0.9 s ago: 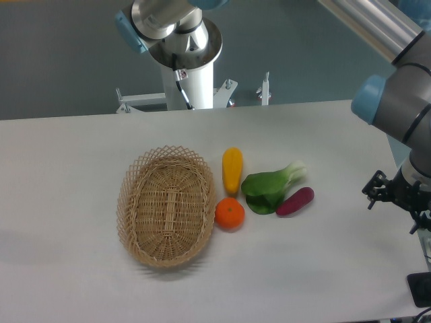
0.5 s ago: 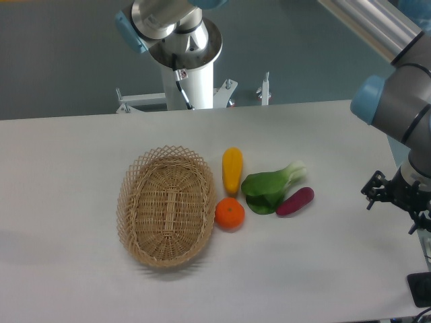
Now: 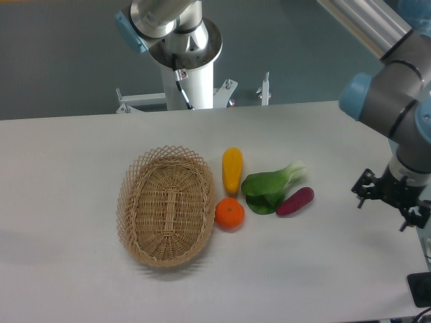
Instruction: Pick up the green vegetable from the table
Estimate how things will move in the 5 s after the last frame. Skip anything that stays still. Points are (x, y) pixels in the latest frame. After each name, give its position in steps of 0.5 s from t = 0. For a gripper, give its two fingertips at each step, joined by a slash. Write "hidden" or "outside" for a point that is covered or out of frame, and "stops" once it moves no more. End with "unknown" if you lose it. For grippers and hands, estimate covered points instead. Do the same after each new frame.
green bok choy: (271, 188) (271, 188) (271, 188) (271, 188) (271, 188) (271, 188) (272, 189) (286, 191) (310, 204) (341, 225) (360, 235)
gripper: (405, 227)/(365, 206) (345, 209)/(312, 188) (318, 193)/(288, 171) (311, 190)/(282, 170) (309, 180)/(282, 160) (295, 186)/(269, 165) (292, 179)/(280, 169) (299, 177)/(292, 171) (331, 183)/(322, 177) (361, 209)/(352, 202) (388, 223)/(378, 217)

